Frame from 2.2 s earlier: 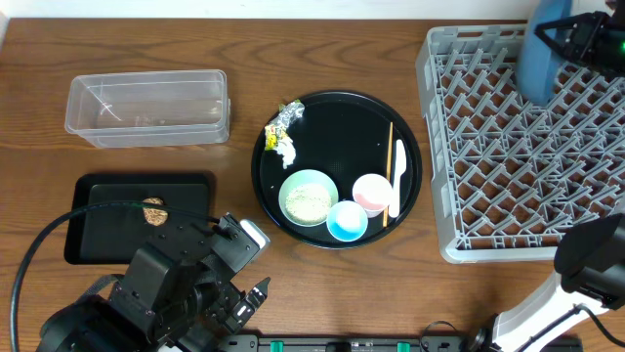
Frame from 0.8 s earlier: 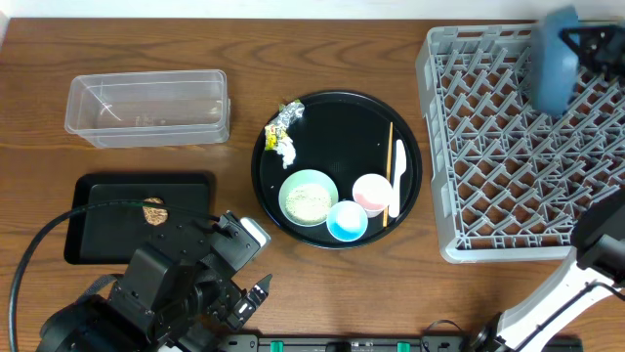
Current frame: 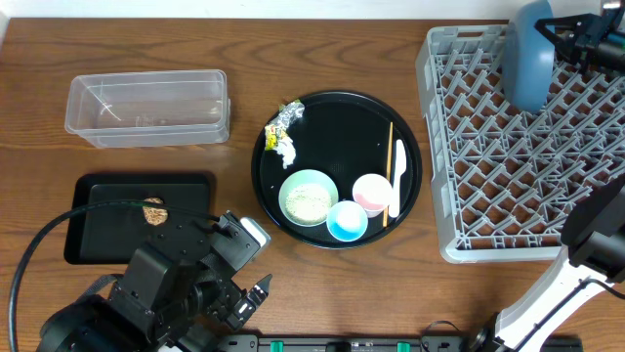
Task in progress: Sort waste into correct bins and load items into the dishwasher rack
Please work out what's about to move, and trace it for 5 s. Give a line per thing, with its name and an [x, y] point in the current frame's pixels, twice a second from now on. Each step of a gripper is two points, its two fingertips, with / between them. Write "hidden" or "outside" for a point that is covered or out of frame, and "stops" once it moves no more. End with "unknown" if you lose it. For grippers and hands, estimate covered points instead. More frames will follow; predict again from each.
large dark blue bowl: [528, 56] [540, 66] [542, 62] [555, 77] [564, 87] stops
left gripper: [270, 275]/[240, 237] [270, 275]/[240, 237] [270, 275]/[240, 237] [271, 274]/[240, 237] [271, 274]/[240, 237] [271, 274]/[240, 237] [271, 274]/[240, 237] [278, 279]/[247, 241] [293, 292]/[262, 250] [265, 257]/[224, 231] [231, 246]/[180, 234]
right gripper: [535, 23]/[541, 25] [547, 32]/[553, 33] [555, 32]/[561, 32] outside outside [565, 59]/[588, 72] [569, 84]/[589, 97] [574, 95]/[596, 108] outside [568, 74]/[550, 33] [468, 104]/[443, 74]

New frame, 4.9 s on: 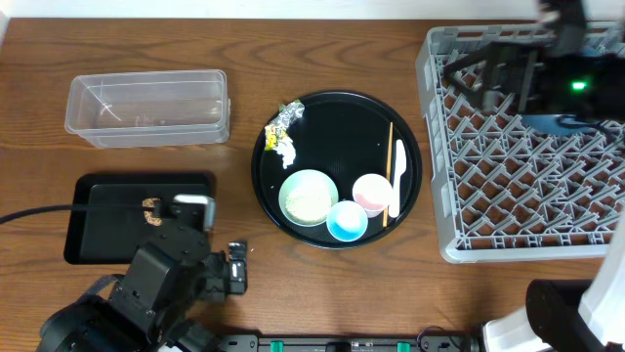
left gripper: [232, 250]/[182, 238] [227, 229]/[176, 221] [248, 184]/[197, 172] [234, 186]/[184, 180] [248, 195]/[200, 184] [262, 196]/[221, 178] [266, 206]/[229, 180] [269, 216]/[237, 182] [272, 222]/[244, 183] [274, 223]/[251, 183] [274, 250]/[270, 201]
right gripper: [473, 104]/[445, 69] [450, 108]/[435, 95] stops

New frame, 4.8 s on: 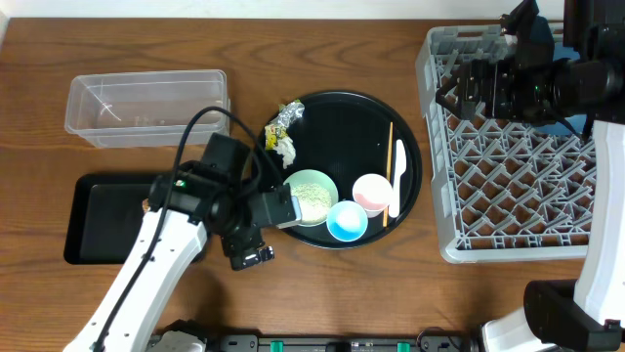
left gripper: [268, 246]/[260, 198] [283, 256]/[285, 205] [291, 248]/[295, 200] [291, 249]/[295, 202] [293, 248]/[297, 203] [296, 247]/[299, 204] [298, 246]/[301, 204] [297, 242]/[301, 203] [297, 239]/[301, 202] [296, 235]/[301, 203] [296, 231]/[300, 207]

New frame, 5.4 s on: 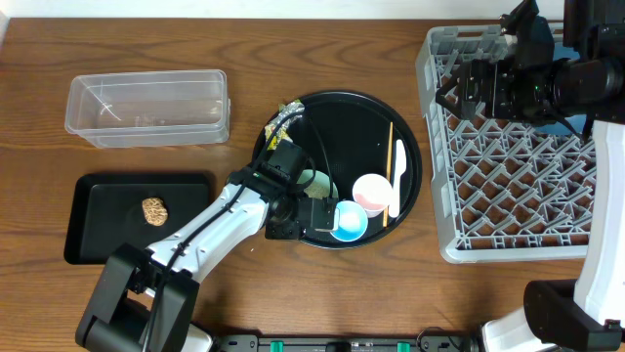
mint green bowl: [309, 198] [306, 194] [304, 191] [301, 186] [280, 166] [238, 164] [195, 162] [160, 162] [152, 168] [144, 174] [134, 173]
white rice: [308, 202] [306, 199] [304, 195] [301, 190] [279, 170] hidden hidden hidden hidden [140, 184] [132, 185]
left gripper: [295, 228]/[300, 209] [294, 223]/[298, 211] [293, 218]/[295, 212] [291, 213]/[293, 207] [276, 195]/[276, 189] [237, 191]/[236, 186] [198, 188]/[195, 182] [165, 183]/[161, 178] [162, 176]/[158, 171] [158, 169]/[154, 164] [148, 165]/[144, 160]

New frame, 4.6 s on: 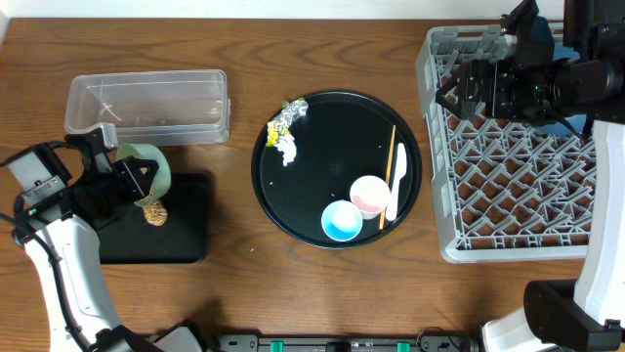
mint green bowl: [143, 175] [134, 171] [149, 175] [146, 175] [147, 173] [140, 174] [136, 174] [139, 180] [143, 189] stops
white rice: [140, 184] [132, 183] [146, 192] [142, 205] [142, 215] [140, 218] [139, 221] [139, 224] [139, 230] stops
left gripper: [157, 167]/[153, 162] [147, 162]/[144, 157] [157, 168]/[152, 164] [151, 170]/[146, 167] [149, 170]/[145, 167] [140, 172]/[135, 169] [136, 173]/[131, 170] [137, 176]/[131, 174] [140, 182]/[134, 180] stops

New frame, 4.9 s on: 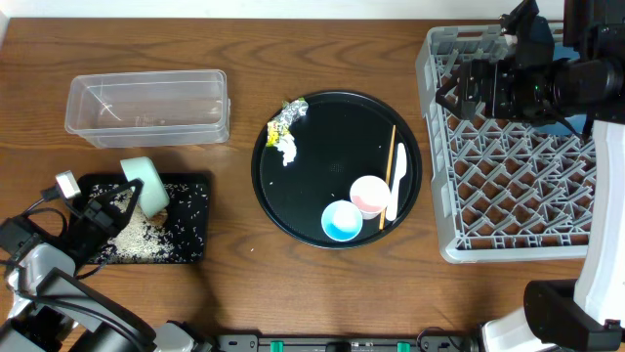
mint green bowl: [146, 187] [147, 191] [145, 188] [143, 185] [142, 183] [141, 182] [142, 183] [142, 185] [139, 186] [134, 188] [129, 189]
left gripper: [142, 182]/[136, 181] [145, 186]/[139, 185] [142, 183]/[136, 182] [140, 180]/[134, 179] [138, 178]/[132, 178] [137, 177]/[131, 177] [136, 176]/[130, 177] [136, 176]/[130, 177] [130, 176]/[124, 178] [123, 177]/[118, 179] [116, 177]/[111, 180]

